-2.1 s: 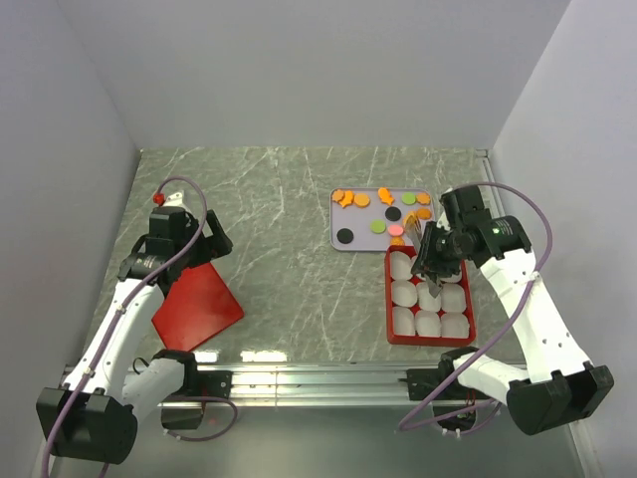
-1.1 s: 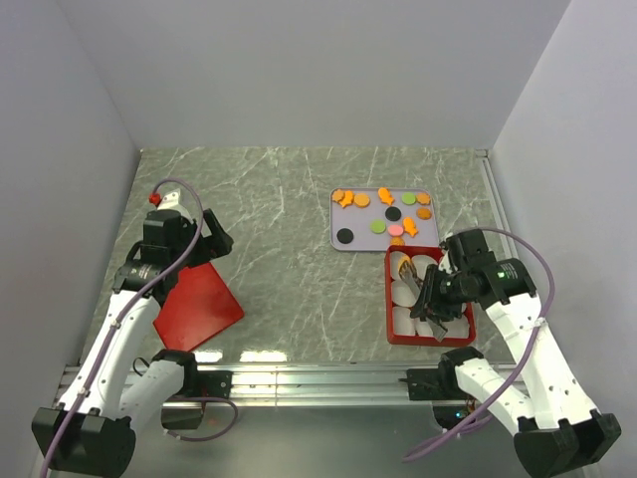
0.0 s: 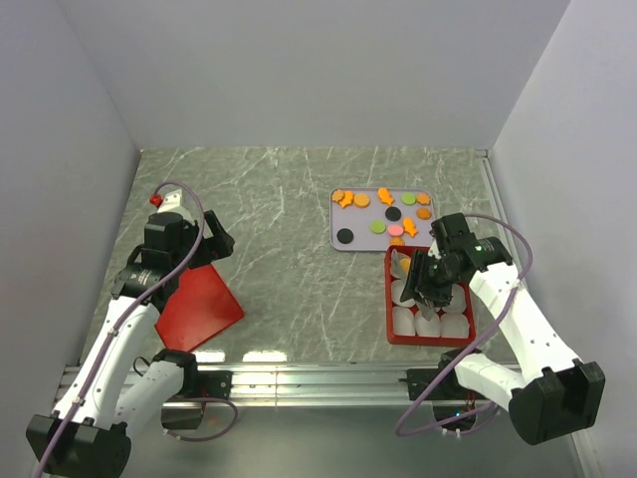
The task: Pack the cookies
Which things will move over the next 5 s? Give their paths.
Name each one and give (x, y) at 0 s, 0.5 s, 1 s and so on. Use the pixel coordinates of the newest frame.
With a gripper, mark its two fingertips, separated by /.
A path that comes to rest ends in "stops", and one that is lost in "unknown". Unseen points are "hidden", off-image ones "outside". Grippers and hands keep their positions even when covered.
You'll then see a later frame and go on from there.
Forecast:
metal tongs: (415, 286) (420, 238) (411, 220) (400, 213) (401, 216) (399, 221) (399, 215) (404, 198) (429, 214) (443, 266) (436, 277)
round black cookie: (393, 213) (393, 213) (393, 213) (393, 213) (393, 213) hidden hidden (395, 178) (419, 183) (437, 233) (427, 261)
robot's right gripper: (402, 299)/(419, 305) (411, 249)/(430, 254) (401, 232)/(419, 235) (392, 226)/(410, 229) (390, 232)/(408, 235) (391, 237)/(405, 239) (391, 235)/(402, 237) (395, 209)/(406, 211) (418, 227)/(430, 230) (430, 282)/(443, 287) (425, 293)/(441, 300)

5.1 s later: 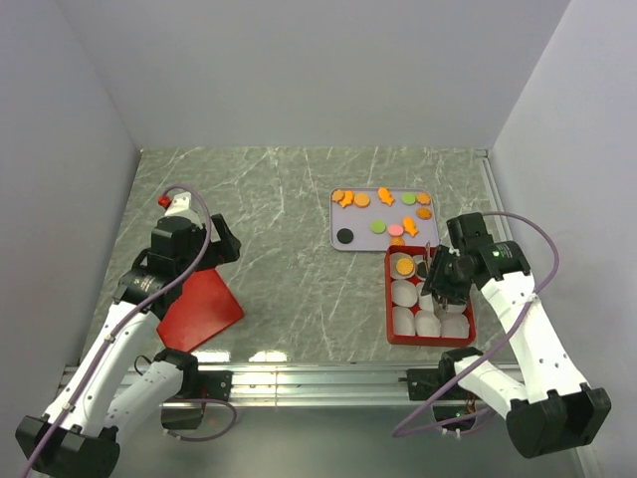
metal tongs: (434, 280) (433, 265) (418, 233) (403, 209) (396, 203) (393, 208) (393, 210) (399, 200) (426, 206) (460, 249) (459, 261)
orange fish-shaped cookie: (385, 196) (385, 196) (385, 196) (385, 196) (385, 196) hidden hidden hidden (423, 184) (466, 219) (464, 235)
robot's right gripper: (424, 293)/(440, 299) (423, 280)/(437, 286) (409, 245)/(423, 250) (391, 225)/(405, 229) (387, 222)/(402, 226) (382, 222)/(395, 225) (386, 227)/(395, 229) (389, 213)/(398, 215) (414, 220)/(424, 224) (450, 262)/(461, 267) (446, 281)/(456, 287)

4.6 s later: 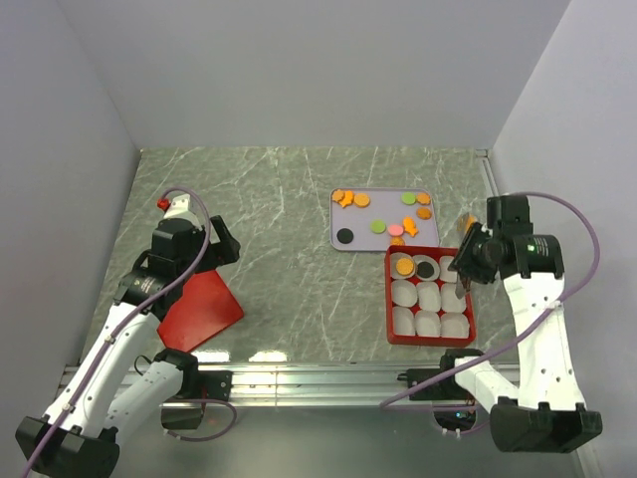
metal tongs: (464, 254) (459, 262) (454, 271) (449, 280) (452, 270) (437, 250) (410, 231) (376, 215) (373, 211) stops
orange fish-shaped cookie: (471, 223) (463, 237) (455, 250) (447, 264) (449, 266) (449, 266) (449, 266) (449, 266) hidden hidden hidden
robot's right gripper: (451, 267)/(462, 273) (446, 281)/(455, 287) (438, 283)/(447, 290) (436, 287)/(449, 296) (440, 277)/(454, 287) (438, 258)/(452, 267) (392, 238)/(406, 244) (368, 228)/(383, 232) (364, 224)/(380, 226) stops

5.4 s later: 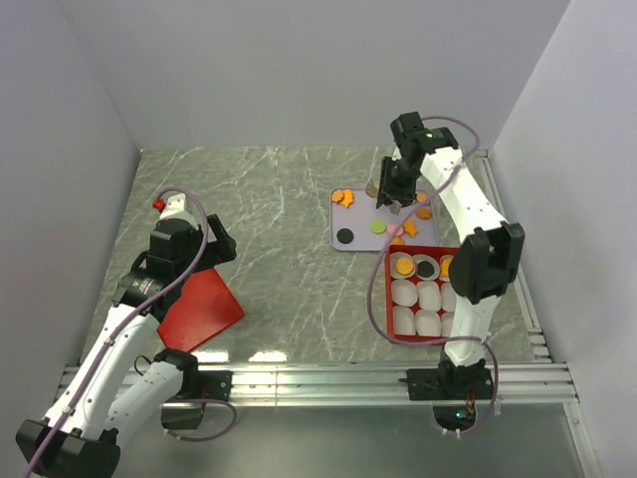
metal tongs: (384, 198) (410, 229) (420, 269) (423, 295) (422, 303) (420, 293) (416, 272) (405, 243) (397, 230) (393, 231) (388, 227)
round orange cookie: (377, 187) (403, 212) (411, 248) (411, 272) (405, 284) (402, 291) stops
robot's right gripper: (379, 207)/(390, 210) (406, 239)/(418, 243) (410, 289)/(422, 293) (415, 309)/(427, 314) (415, 313)/(429, 319) (409, 309)/(427, 316) (408, 281)/(425, 287) (393, 252)/(409, 258) (389, 239)/(405, 244) (385, 245)/(401, 249) (380, 238)/(396, 242)

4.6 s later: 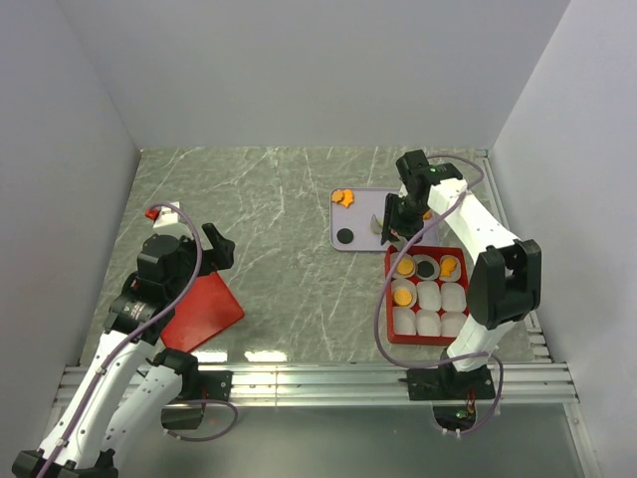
metal tongs: (391, 230) (388, 227) (386, 229) (387, 227) (394, 214) (418, 227) (435, 268) (434, 297) (434, 308) (433, 310) (430, 286)
round green cookie: (378, 226) (378, 226) (378, 226) (379, 224) (384, 203) (407, 202) (426, 237) (431, 270) (433, 283) (427, 292) (426, 295)
robot's right gripper: (383, 243)/(399, 247) (378, 239)/(395, 242) (376, 241)/(391, 244) (378, 242)/(390, 244) (383, 224)/(394, 226) (411, 239)/(423, 242) (426, 279)/(438, 283) (425, 306)/(436, 313) (424, 315)/(437, 324) (422, 315)/(439, 326) (420, 294)/(436, 302)

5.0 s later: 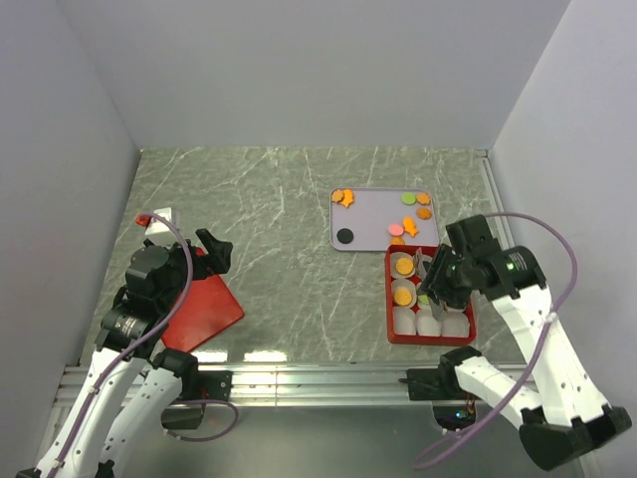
metal tongs: (430, 285) (421, 242) (418, 222) (416, 221) (414, 223) (414, 225) (416, 221) (433, 211) (465, 254) (460, 281) (457, 292)
orange fish-shaped cookie: (410, 227) (410, 227) (410, 227) (410, 227) hidden hidden hidden (431, 195) (467, 231) (465, 261) (458, 275)
robot's right gripper: (419, 291)/(436, 300) (414, 237)/(431, 243) (410, 233)/(426, 238) (404, 233)/(420, 238) (408, 234)/(424, 239) (405, 238)/(417, 242) (407, 234)/(417, 237) (426, 212)/(437, 216) (457, 262)/(468, 269) (450, 300)/(459, 309) (446, 297)/(455, 305)

